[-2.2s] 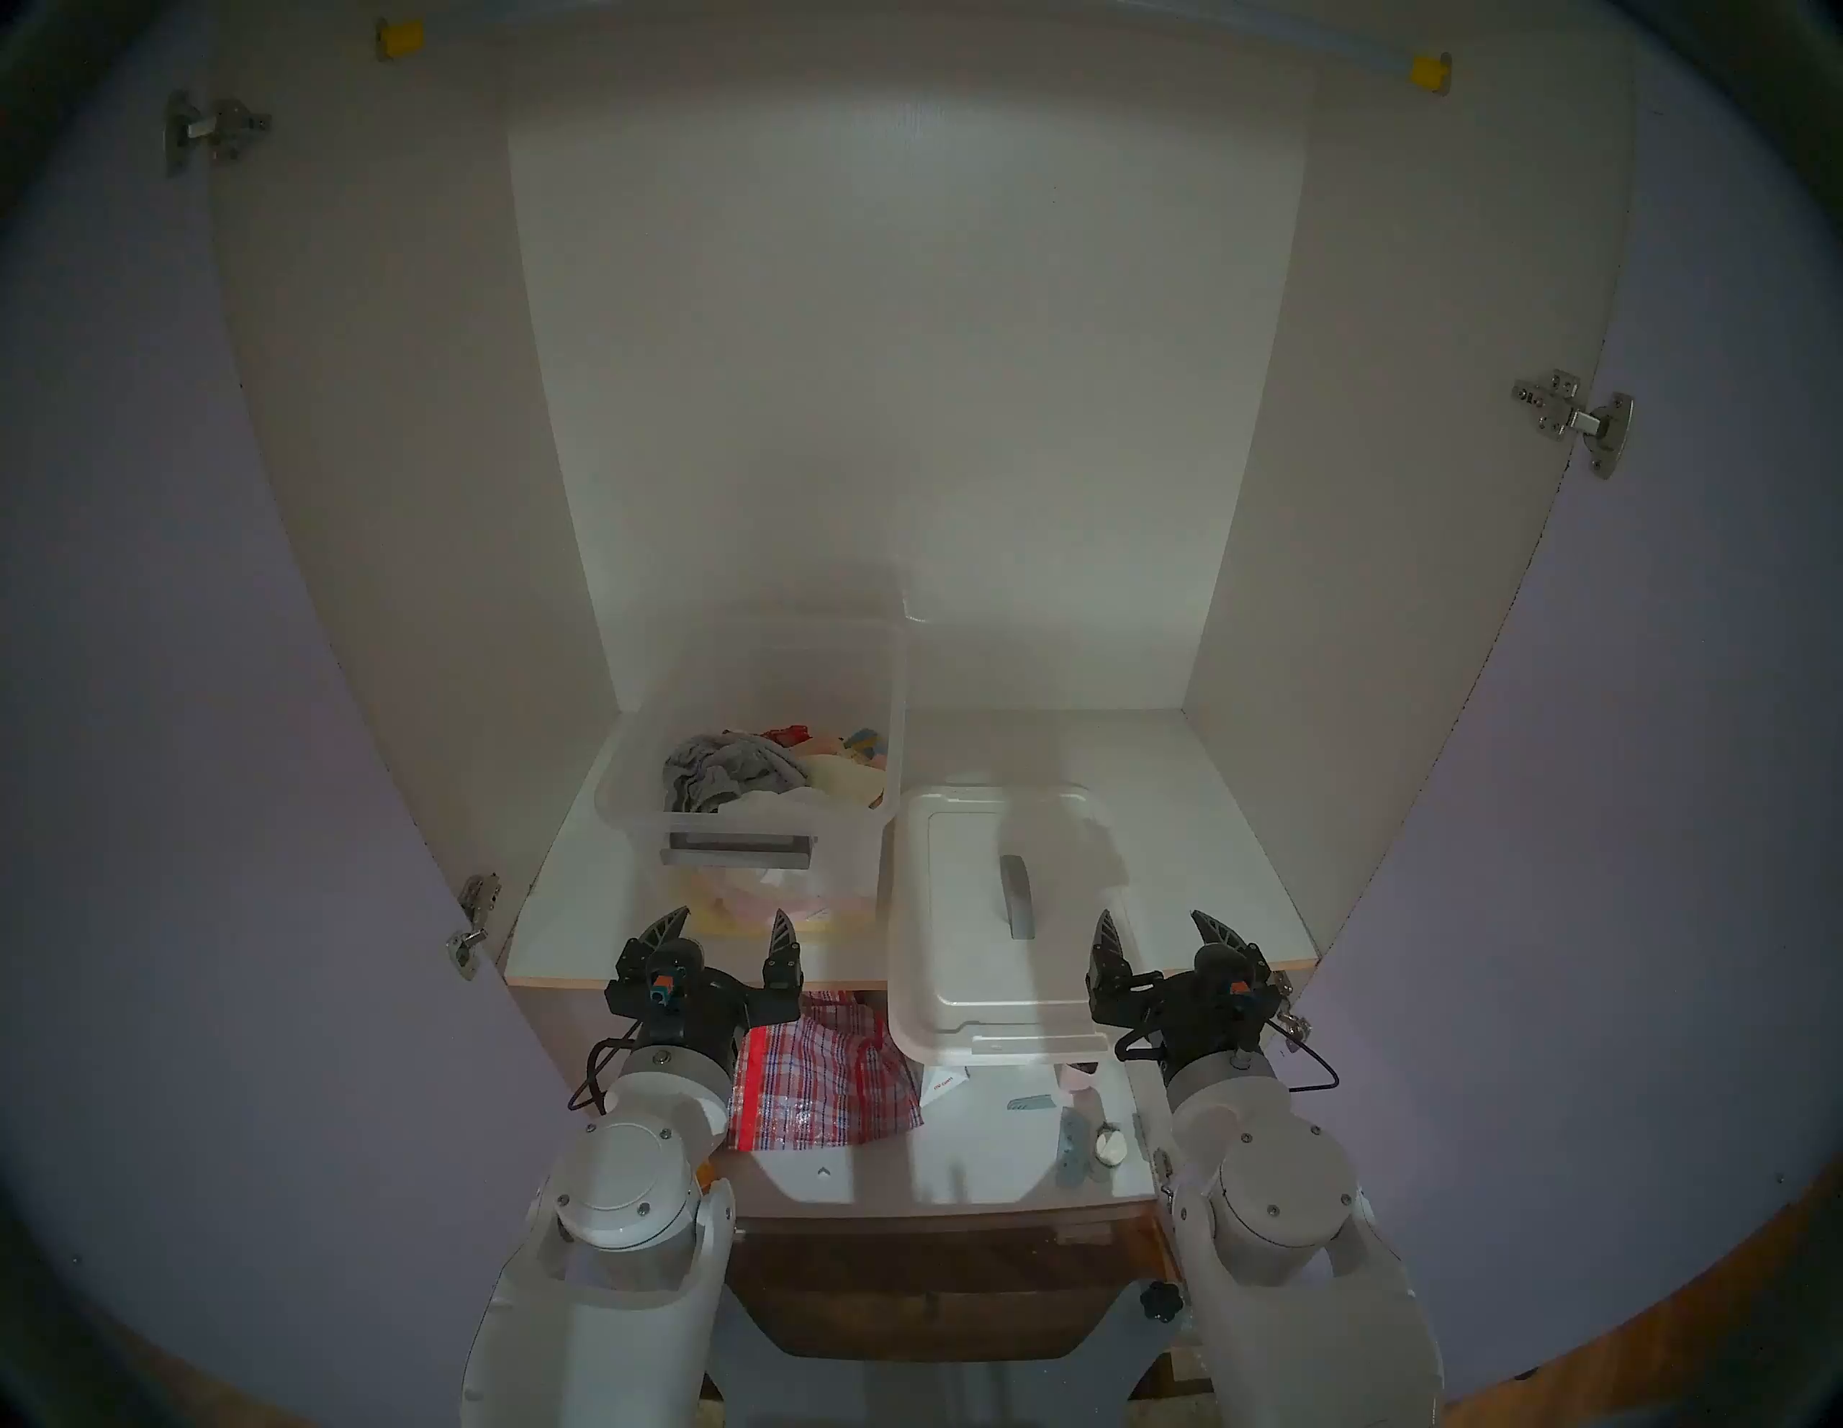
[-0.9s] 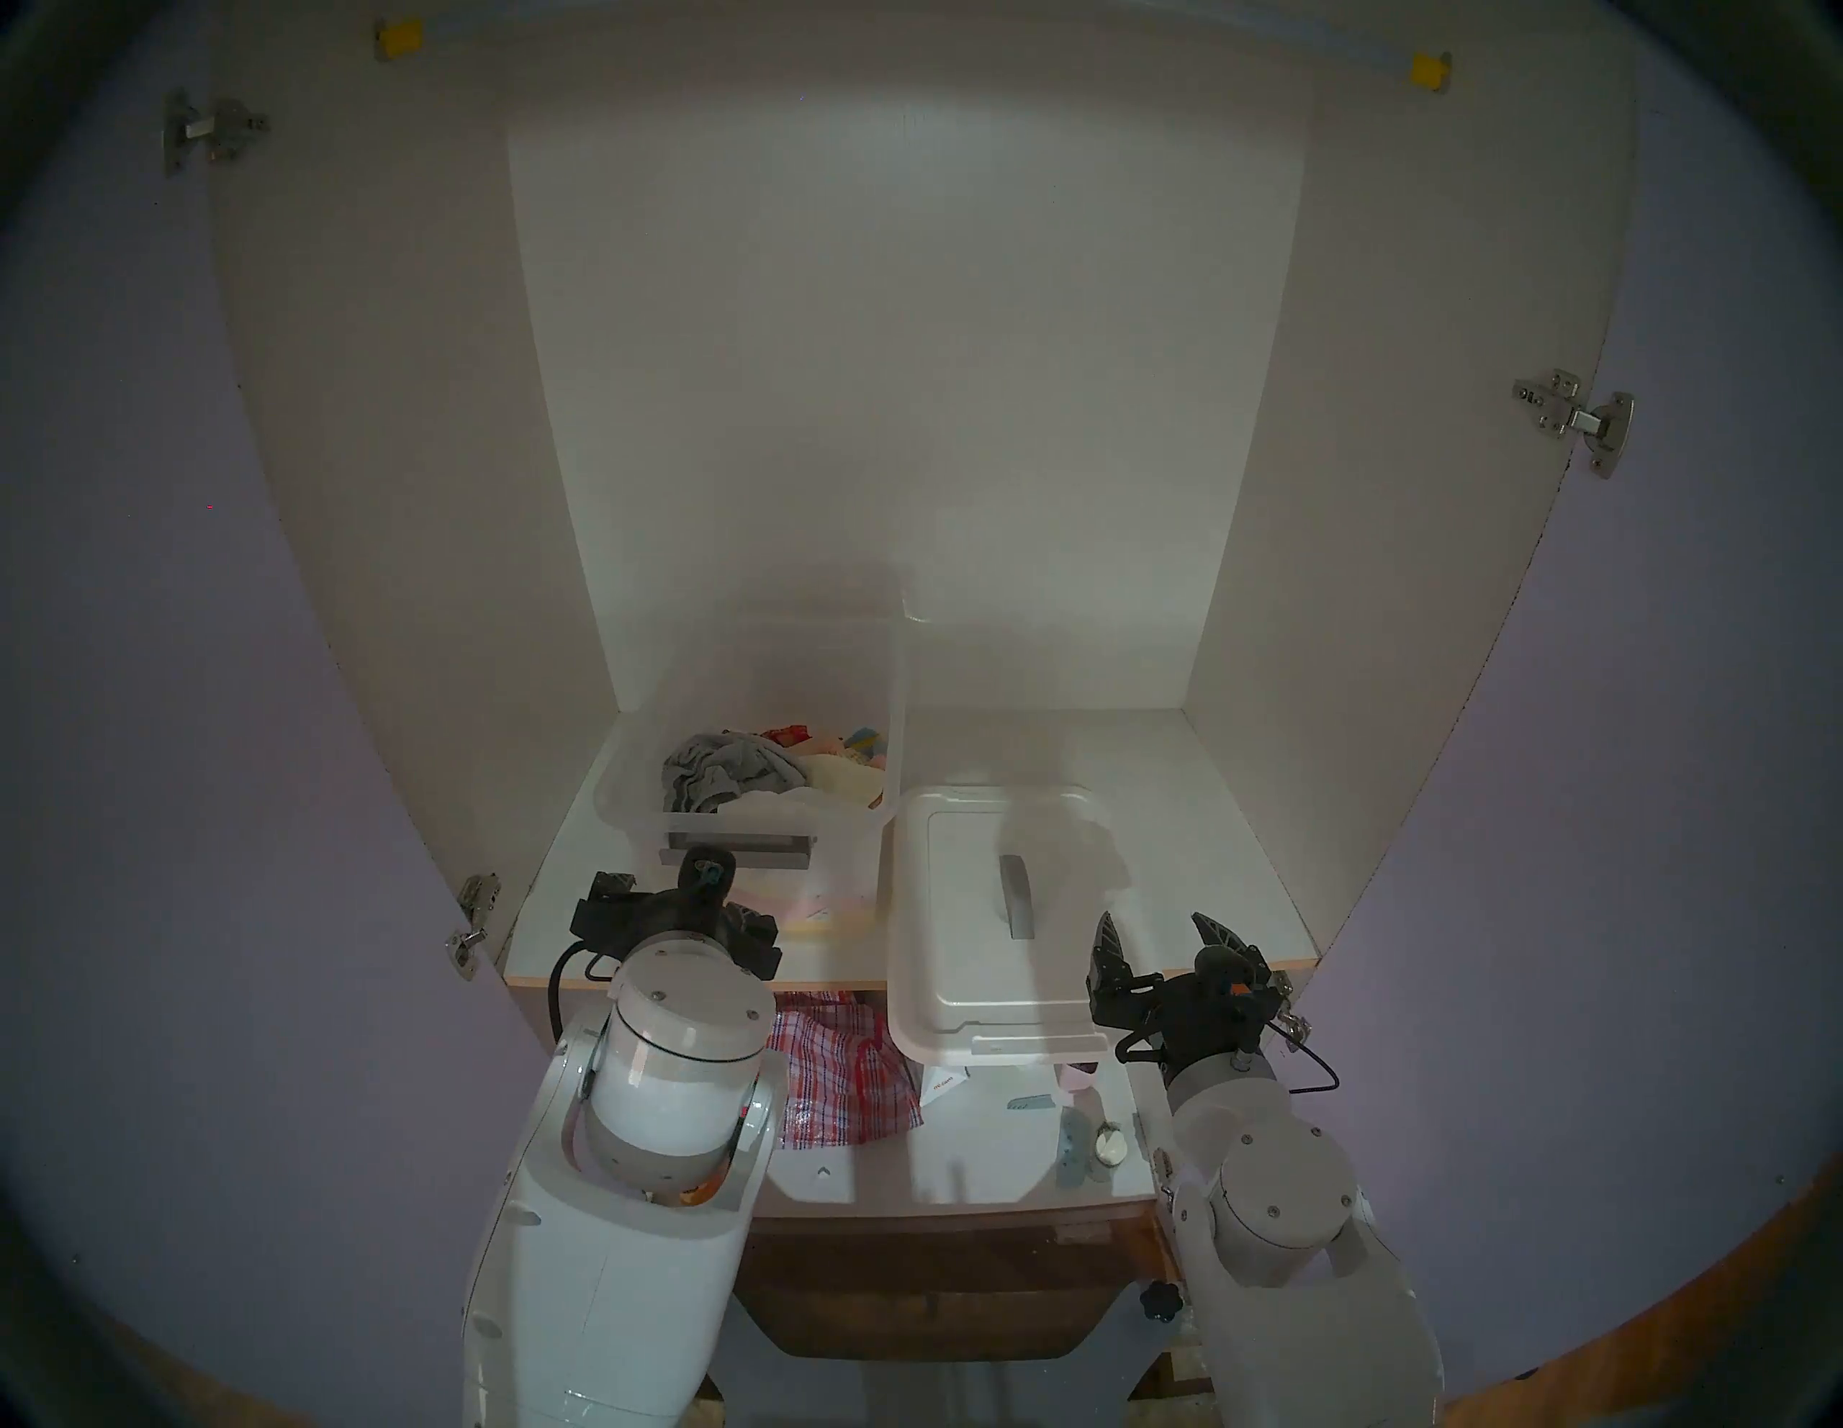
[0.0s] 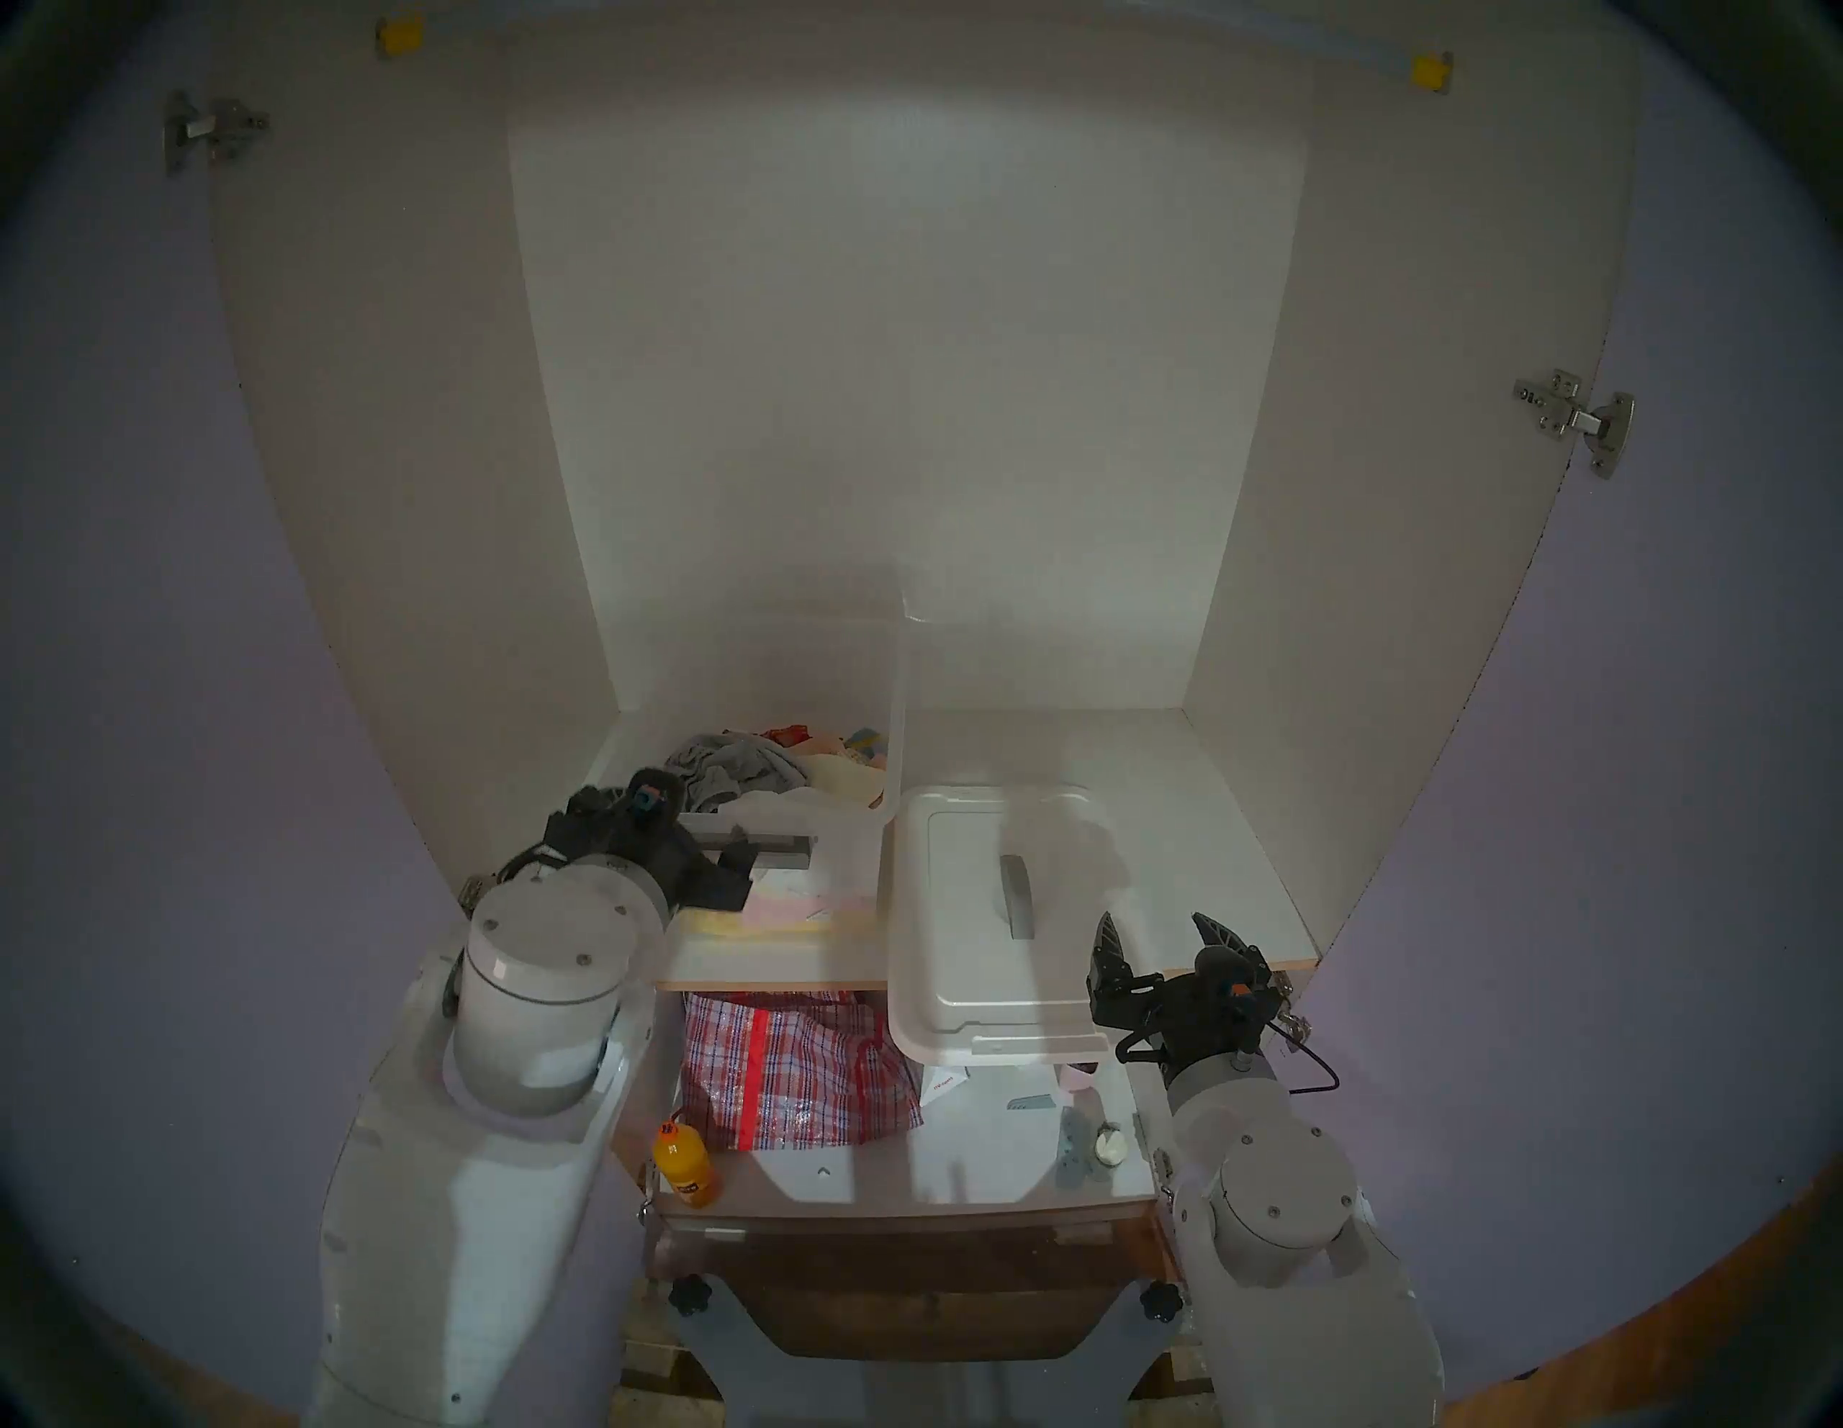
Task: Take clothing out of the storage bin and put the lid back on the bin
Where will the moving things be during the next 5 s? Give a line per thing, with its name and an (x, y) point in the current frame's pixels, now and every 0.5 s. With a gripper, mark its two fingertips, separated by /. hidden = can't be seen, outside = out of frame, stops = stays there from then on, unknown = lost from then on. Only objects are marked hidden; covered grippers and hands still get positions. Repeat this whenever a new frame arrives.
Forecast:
robot's left gripper: (644, 783)/(732, 815) (695, 672)/(776, 705) (671, 697)/(738, 726) (698, 610)/(766, 641) (740, 670)/(793, 697) (693, 708)/(742, 736) (707, 693)/(755, 716) (715, 729)/(758, 764) (702, 746)/(744, 782) (707, 771)/(749, 807) (710, 799)/(712, 801)

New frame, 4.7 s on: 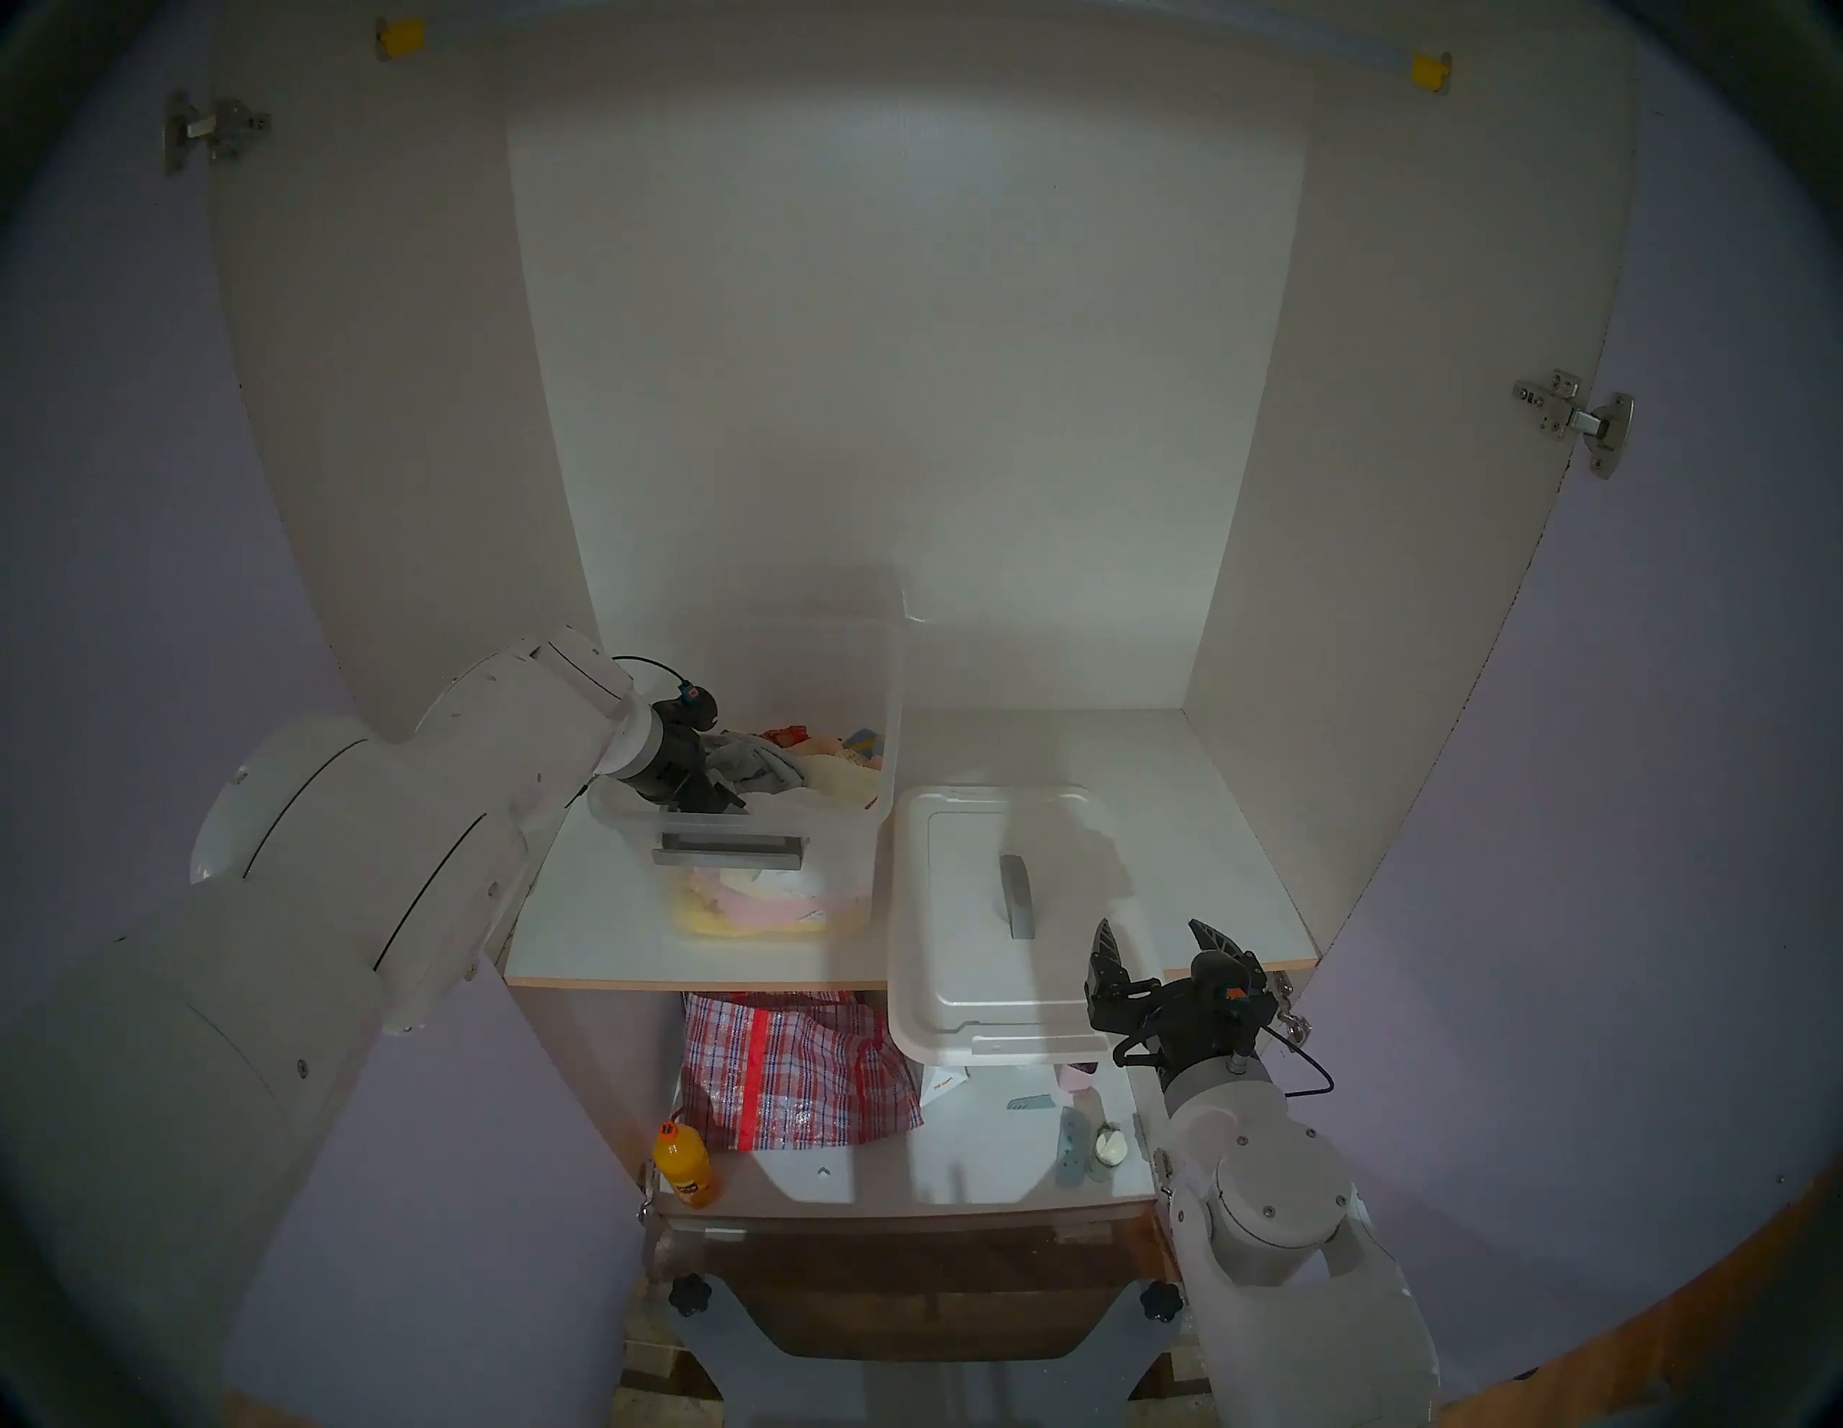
white garment: (792, 835) (778, 835) (770, 835) (765, 833) (765, 824) (770, 811) (772, 809) (772, 815) (772, 821) (770, 805) (768, 790)
robot's left gripper: (702, 779)/(743, 817) (704, 800)/(706, 802) (679, 762)/(717, 808) (688, 797)/(690, 799) (695, 758)/(697, 760) (732, 740)/(734, 741) (803, 771)/(804, 772) (750, 763)/(763, 774) (751, 761)/(762, 770) (737, 727)/(743, 733) (726, 697)/(728, 699)

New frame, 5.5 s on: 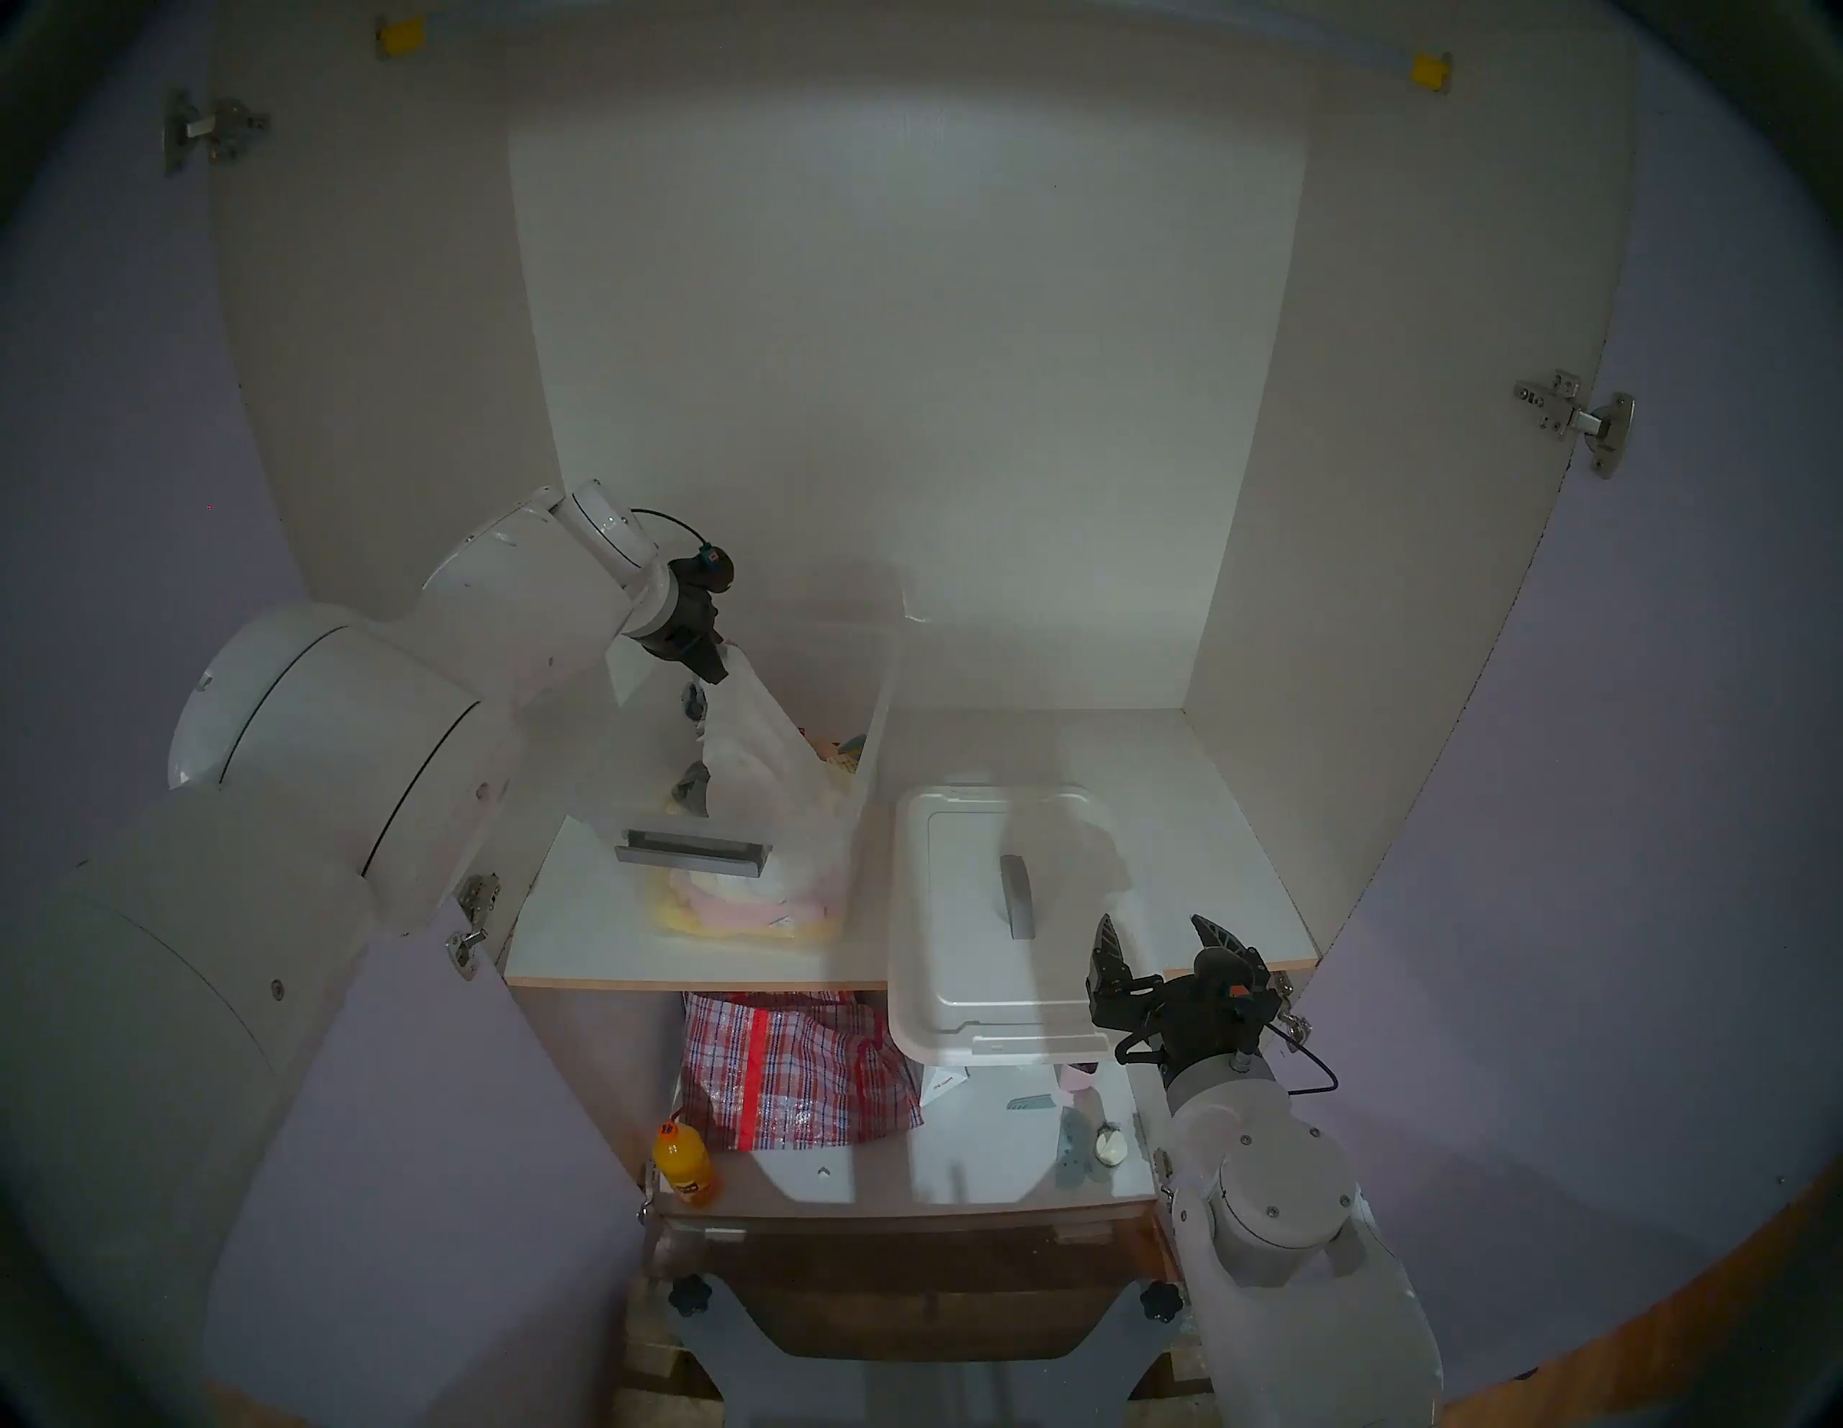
white garment: (766, 774) (768, 760) (768, 743) (770, 720) (785, 724) (781, 729) (777, 734) (770, 737) (757, 737) (778, 705) (798, 694)
grey garment: (714, 760) (716, 751) (718, 742) (726, 726) (737, 730) (722, 736) (706, 742) (694, 745) (685, 743) (708, 723) (731, 723)
robot's left gripper: (722, 647)/(724, 650) (745, 619)/(746, 621) (736, 602)/(738, 605) (763, 570)/(765, 573) (803, 576)/(805, 579) (793, 592)/(794, 595) (742, 586)/(744, 590) (706, 577)/(709, 580) (695, 589)/(698, 592) (736, 547)/(739, 550) (779, 550)/(782, 553)
robot's right gripper: (1188, 923)/(1103, 921) (1187, 924)/(1103, 922) (1187, 925)/(1103, 923) (1181, 923)/(1097, 921) (1109, 871)/(1021, 876) (1027, 817)/(935, 831) (970, 765)/(875, 775) (979, 782)/(885, 781) (952, 743)/(861, 737) (934, 764)/(841, 751) (921, 736)/(830, 714)

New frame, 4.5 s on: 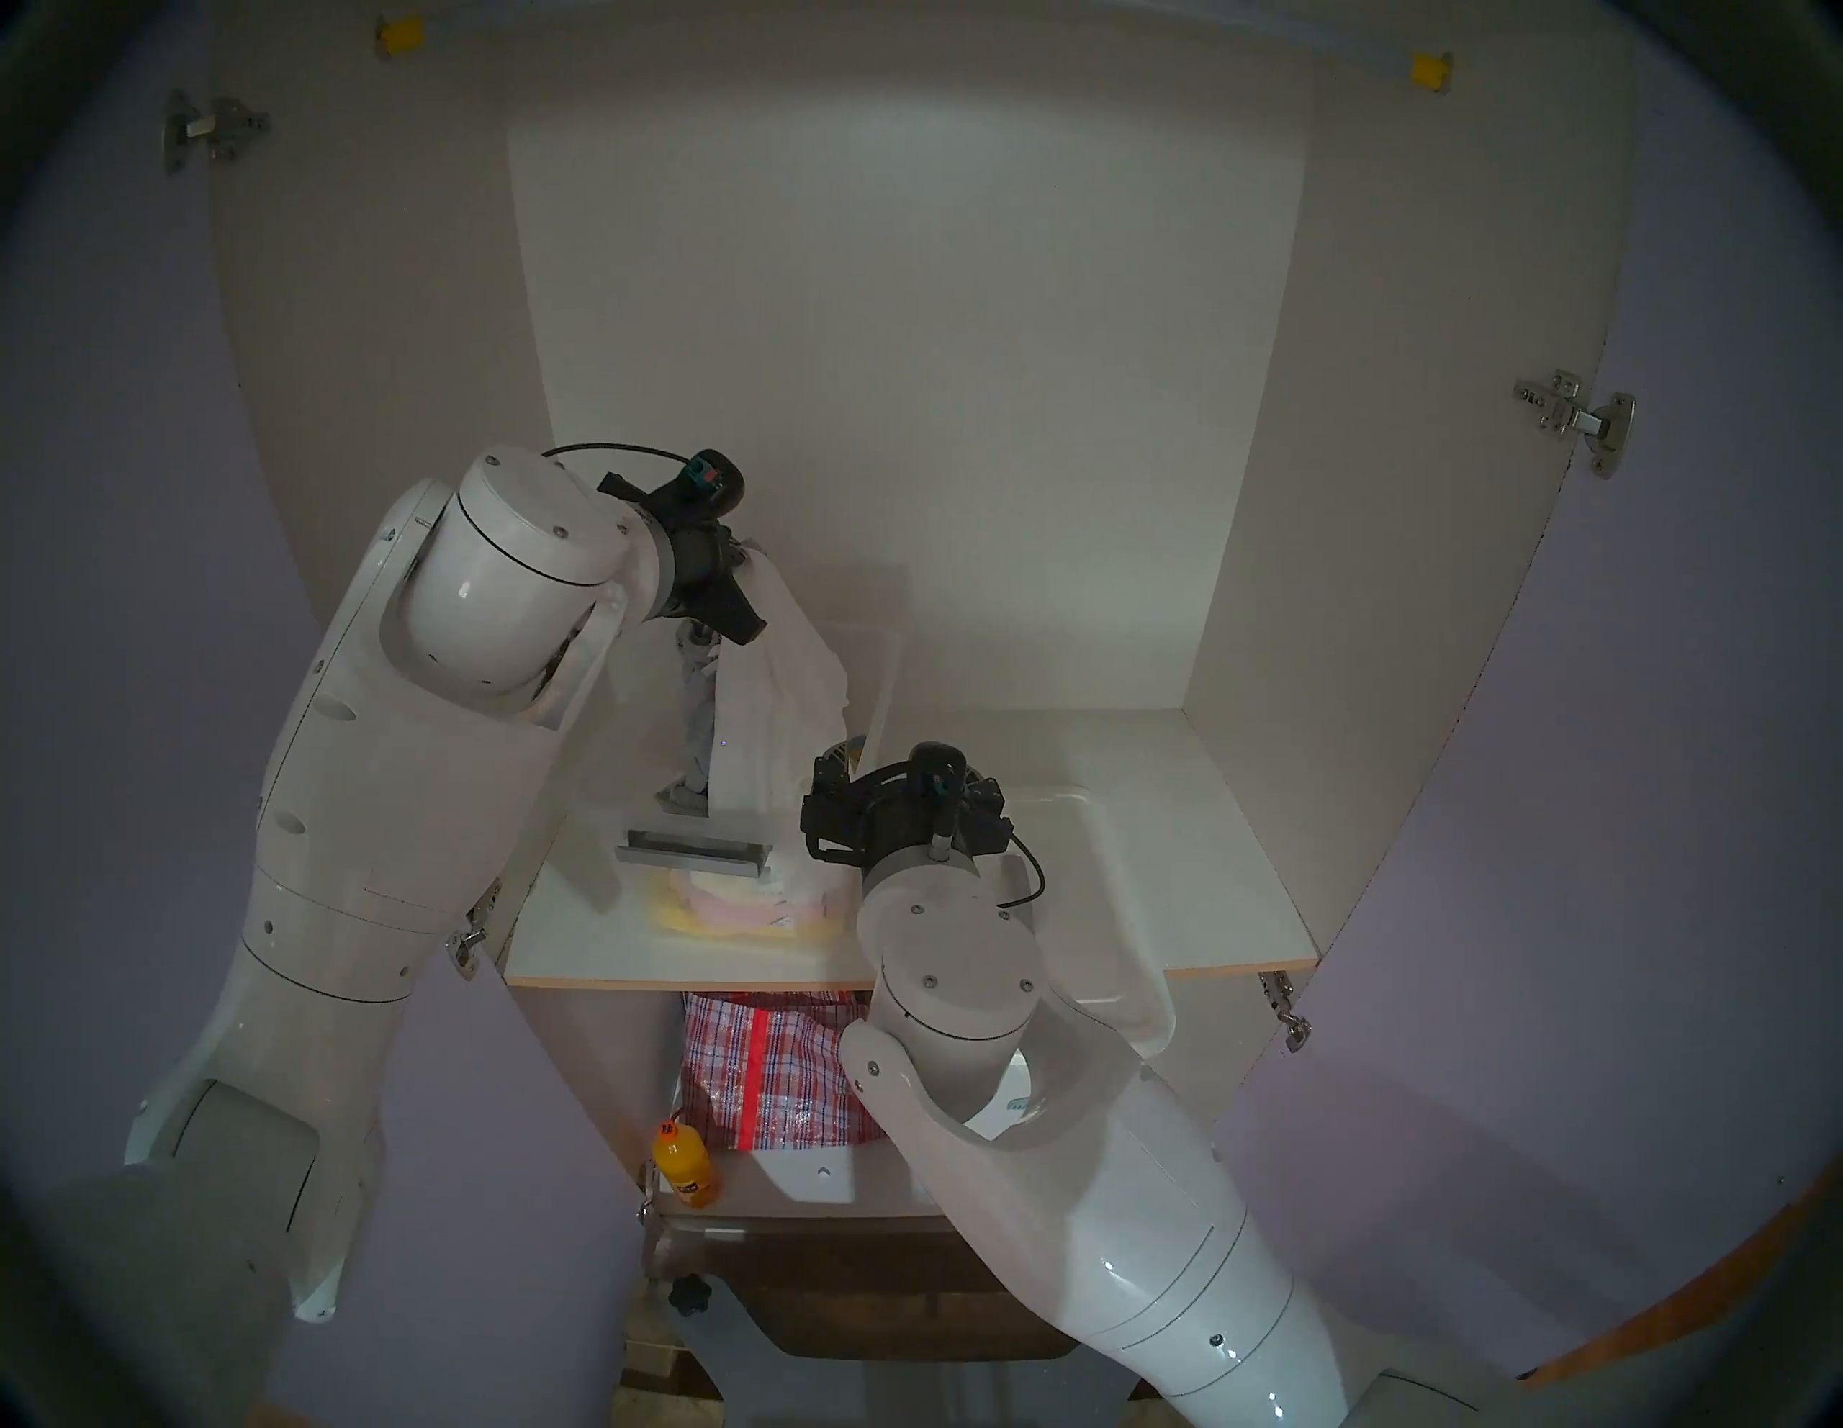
white garment: (778, 705) (798, 694) (807, 681) (817, 669) (826, 656) (852, 654) (878, 652) (910, 648) (970, 638) (994, 672) (1088, 731)
grey garment: (708, 723) (731, 723) (739, 727) (747, 732) (755, 737) hidden hidden hidden (783, 789) stops
robot's left gripper: (736, 547)/(739, 550) (779, 550)/(782, 553) (795, 544)/(798, 547) (808, 542)/(811, 545) (812, 528)/(816, 531) (795, 531)/(799, 534) (738, 489)/(764, 514) (653, 492)/(723, 552) (536, 563)/(622, 606) (550, 550)/(638, 592) (552, 549)/(640, 590)
robot's right gripper: (934, 764)/(841, 751) (921, 736)/(830, 714) (884, 698)/(791, 674) (882, 663)/(791, 637) (860, 648)/(778, 623) (898, 626)/(895, 624) (903, 568)/(900, 566) (947, 525)/(944, 522) (1002, 457)/(1000, 453) (1060, 496)/(1059, 492) (1156, 560)/(1155, 557)

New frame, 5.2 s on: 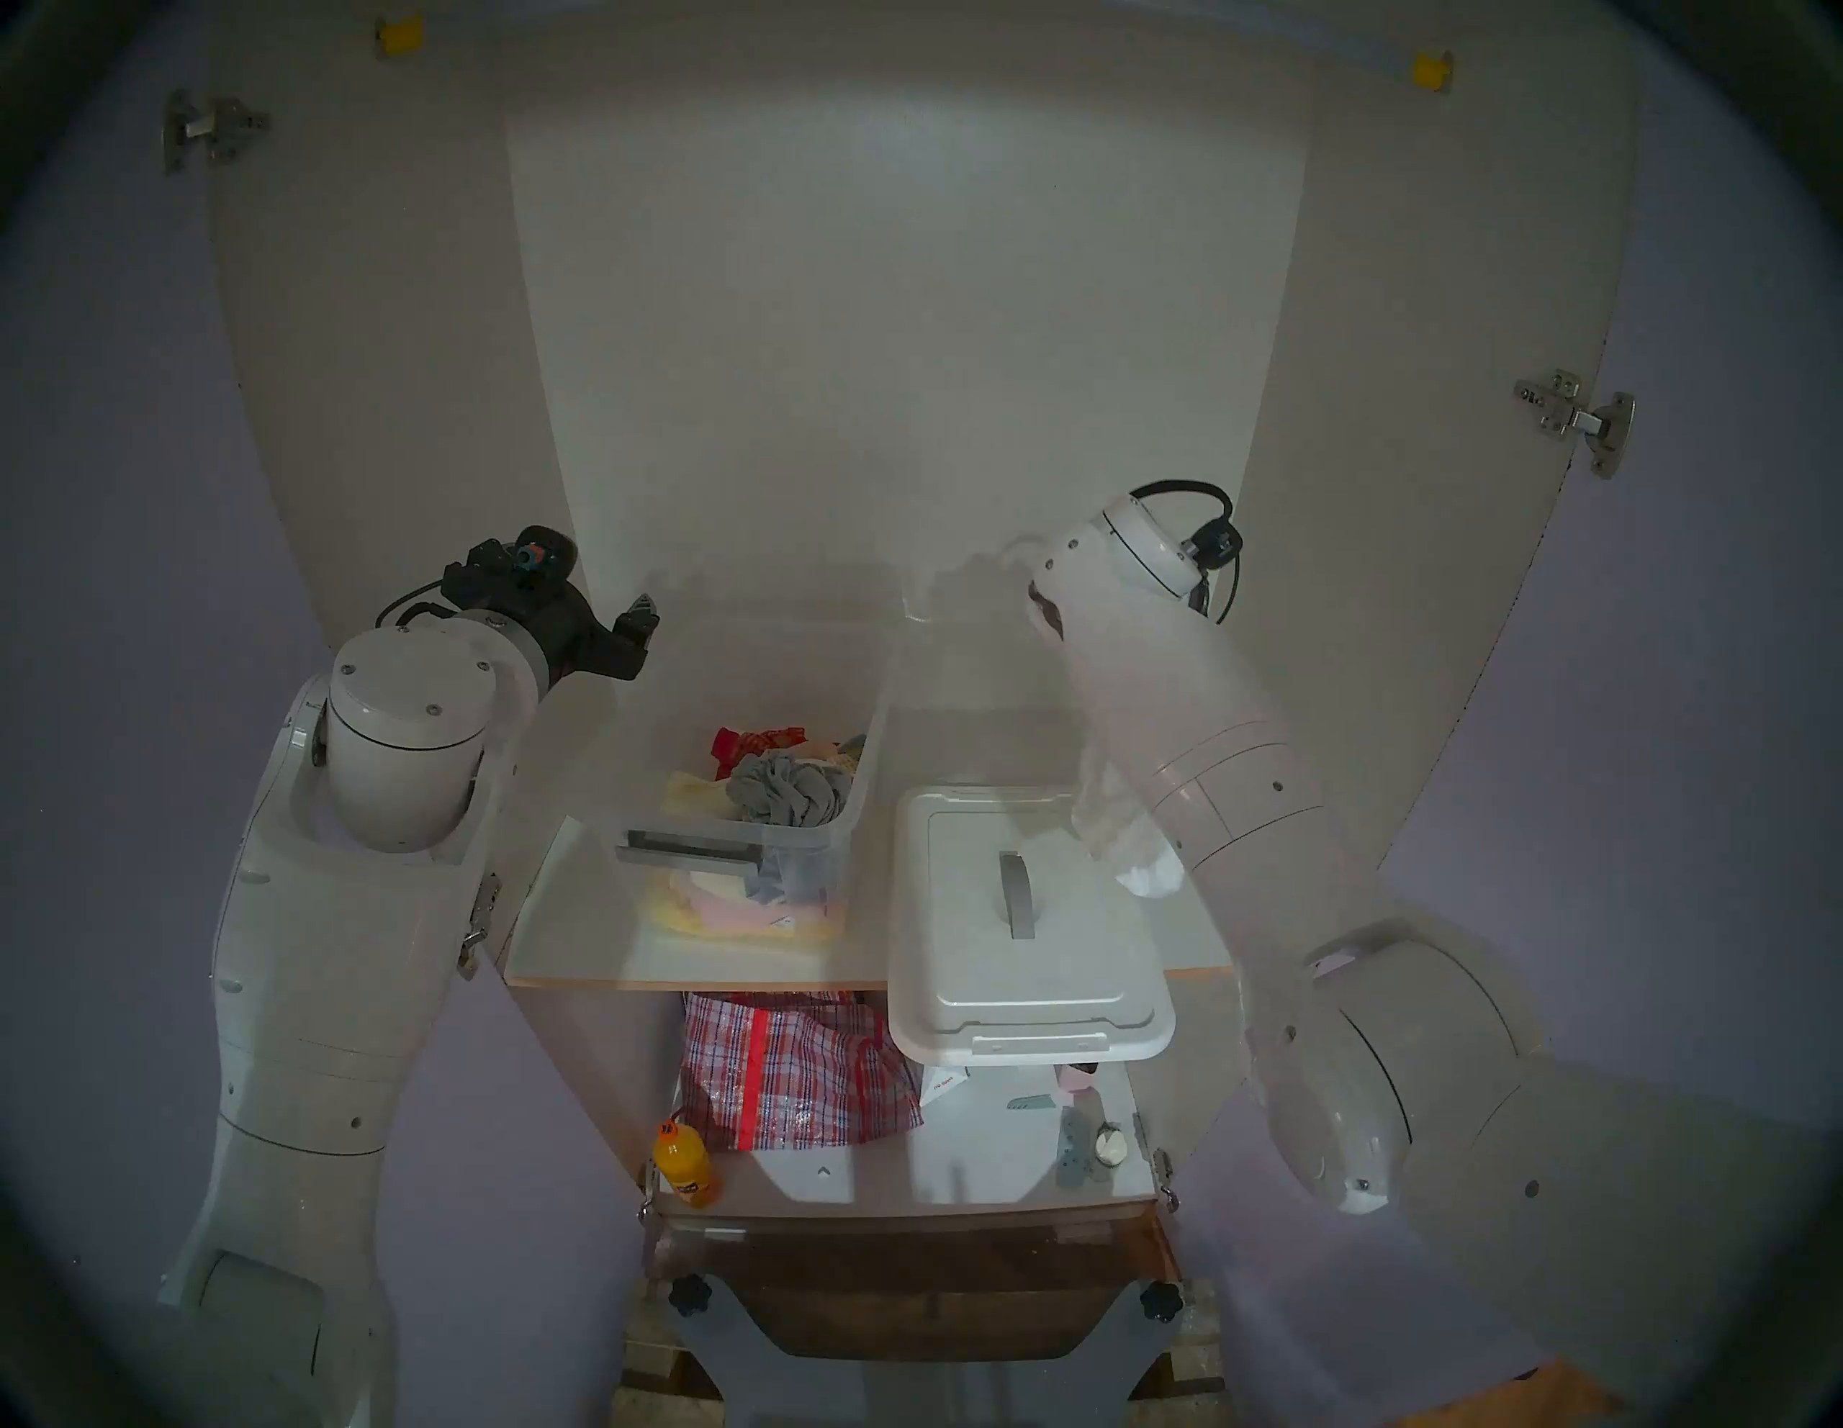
white garment: (1135, 754) (1130, 762) (1161, 774) (1173, 797) (1164, 812) (1161, 818) (1161, 818) (1161, 818) hidden hidden hidden
robot's right gripper: (1185, 614)/(1183, 611) (1164, 634)/(1162, 632) (1214, 648)/(1211, 647) (1258, 687)/(1193, 660) (1248, 704)/(1177, 693) (1251, 761)/(1180, 756) (1176, 809)/(1105, 800) (1147, 832)/(1075, 823) (1054, 889)/(982, 880) (1048, 894)/(977, 890) (1039, 859)/(968, 852)

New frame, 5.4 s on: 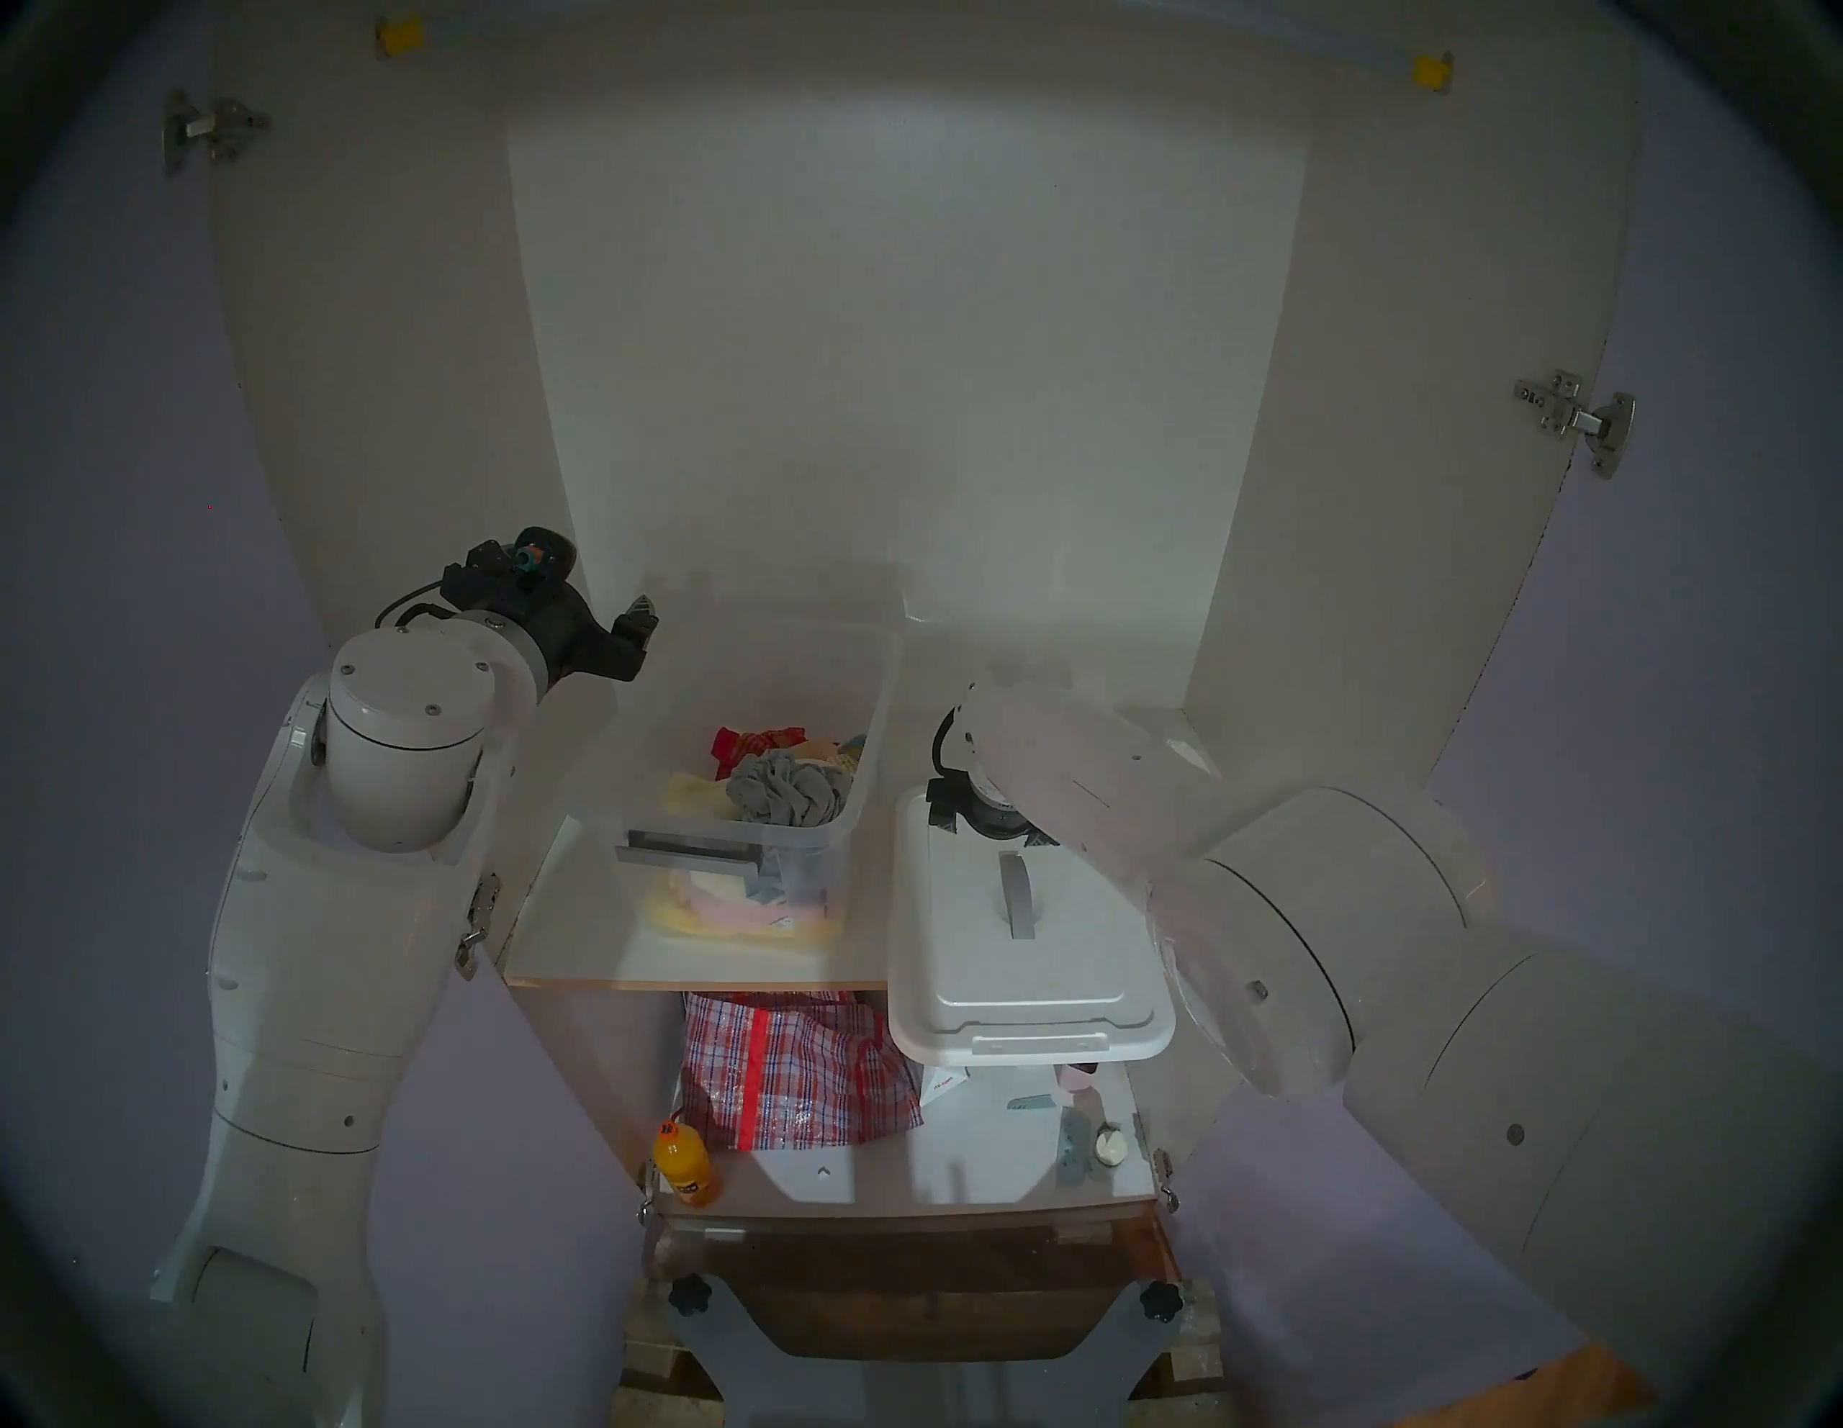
white lid with grey handle: (1022, 918) (1022, 918) (1022, 918) (1022, 918) (1022, 918) (1022, 918) (1025, 918) (985, 915) stops
robot's right gripper: (1021, 846)/(953, 833) (1047, 835)/(982, 835) (1061, 835)/(992, 841) (1068, 835)/(998, 839) (1064, 873)/(995, 875) (1063, 893)/(995, 891) (1034, 892)/(986, 890) (1049, 883)/(984, 882) (1051, 868)/(986, 863) (1033, 892)/(968, 887) (999, 913)/(962, 908)

